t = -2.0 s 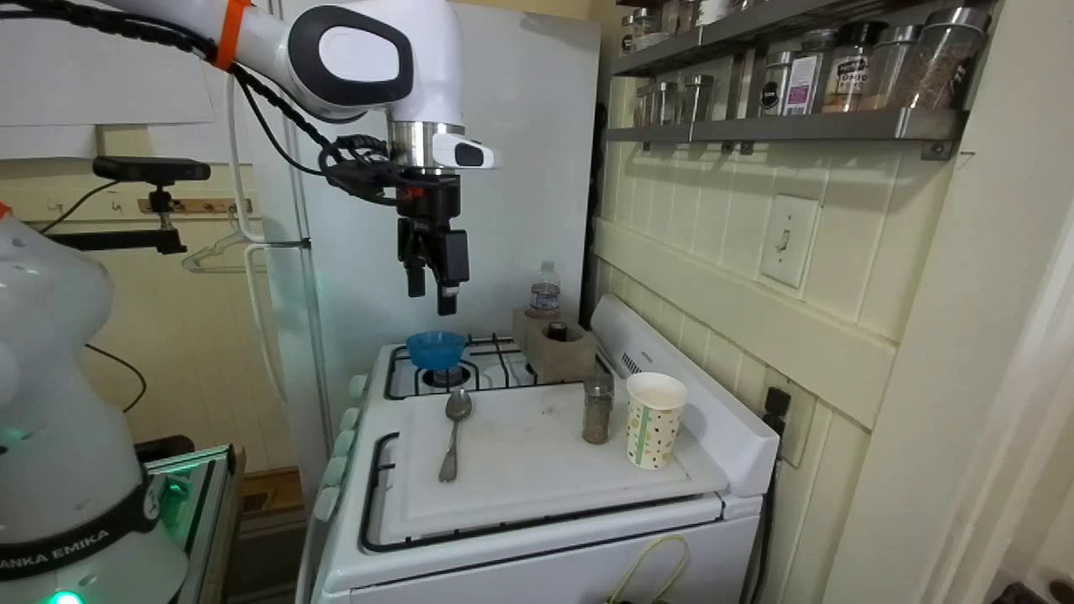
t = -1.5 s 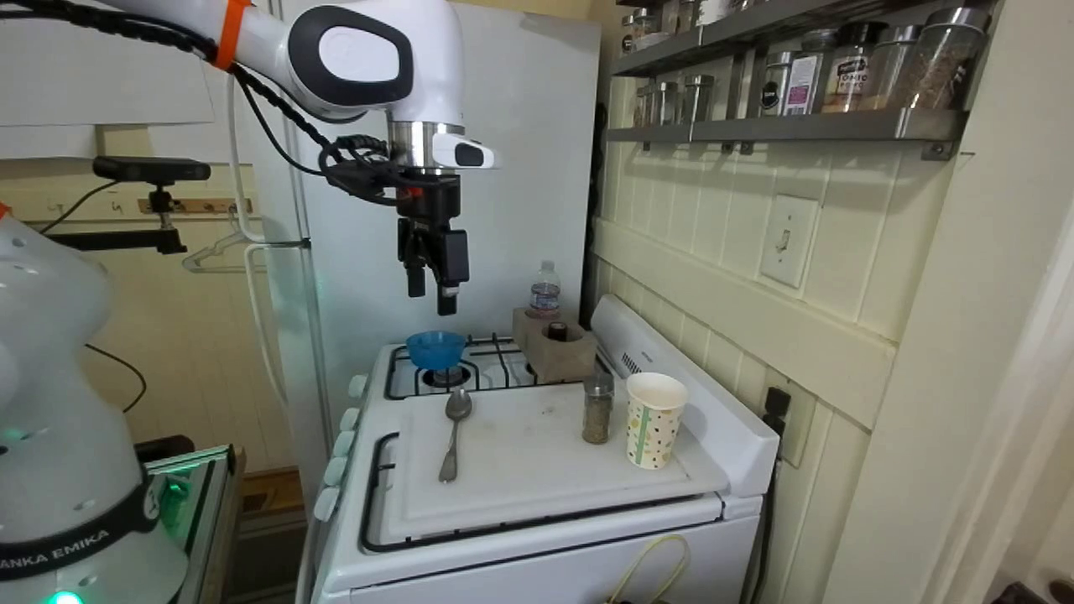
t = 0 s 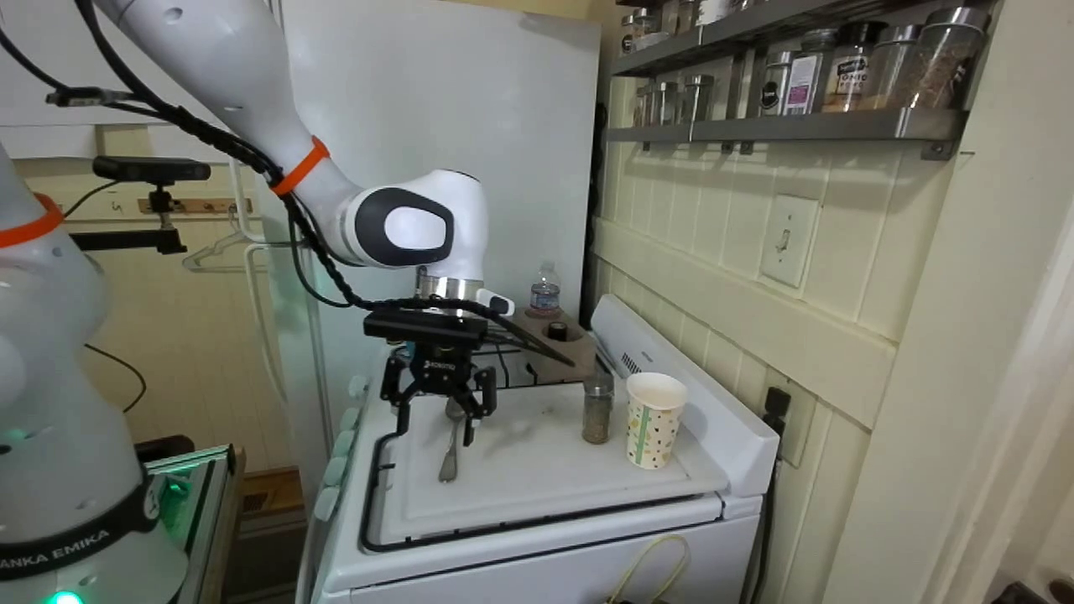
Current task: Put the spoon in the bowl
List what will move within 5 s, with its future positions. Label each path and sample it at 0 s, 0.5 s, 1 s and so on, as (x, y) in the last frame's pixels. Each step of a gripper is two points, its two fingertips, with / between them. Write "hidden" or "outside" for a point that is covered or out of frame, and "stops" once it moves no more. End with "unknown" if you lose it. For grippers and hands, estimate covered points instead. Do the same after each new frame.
metal spoon: (455, 433) (455, 433) (455, 433) (448, 434) (446, 435) (446, 436) (446, 436) (434, 434) (418, 417) (418, 373) (428, 346)
gripper: (466, 444)/(405, 435) (473, 435)/(413, 432) (468, 425)/(431, 425) (448, 430)/(445, 430) (452, 428)/(438, 428) (465, 419)/(419, 418) (461, 434)/(415, 429) (446, 435)/(434, 434) (421, 434)/(415, 434) (424, 369)/(418, 370) (436, 359)/(430, 360)

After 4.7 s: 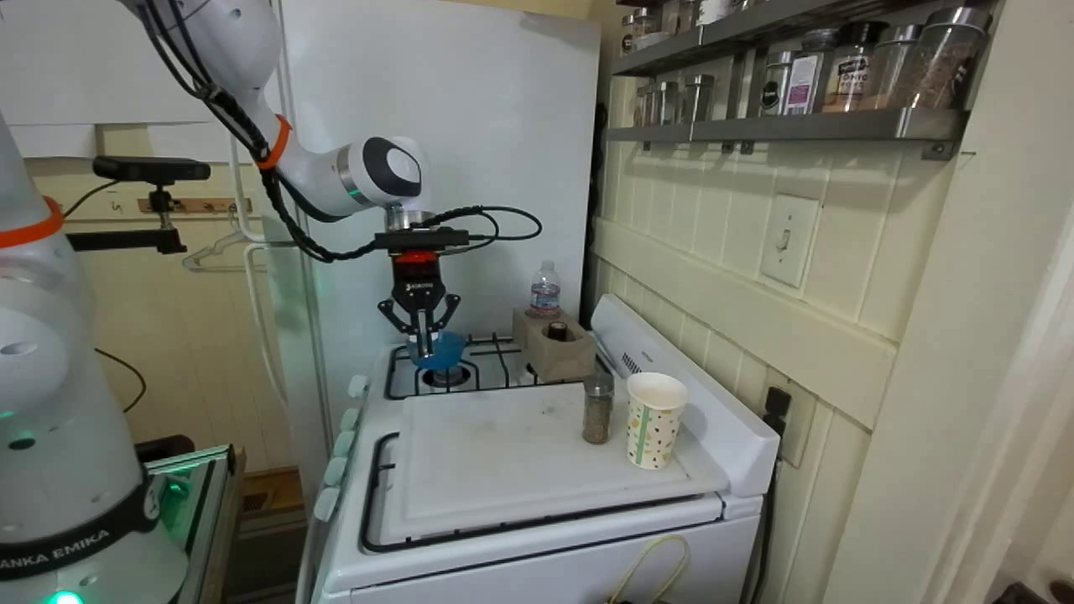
metal spoon: (423, 349) (432, 344) (440, 339) (449, 336) (457, 337) (461, 337) (458, 338) (451, 340) (454, 344) (463, 348) (476, 357)
gripper: (431, 357)/(425, 358) (458, 343)/(453, 344) (458, 341)/(454, 342) (448, 335)/(445, 336) (462, 337)/(459, 339) (462, 337)/(459, 338) (462, 335)/(460, 337) (453, 342)/(451, 343) (454, 346)/(453, 347) (461, 348)/(459, 349) (464, 338)/(454, 345)

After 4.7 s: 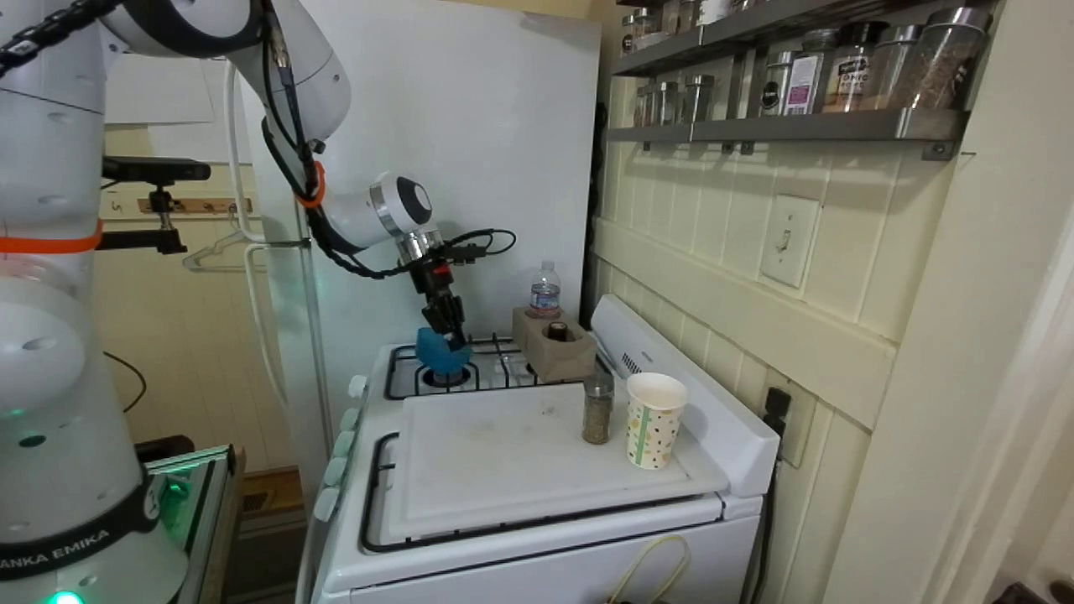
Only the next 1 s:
metal spoon: (468, 351) (483, 363) (488, 367)
gripper: (463, 345)/(458, 349) (464, 328)/(451, 337) (485, 307)/(460, 321)

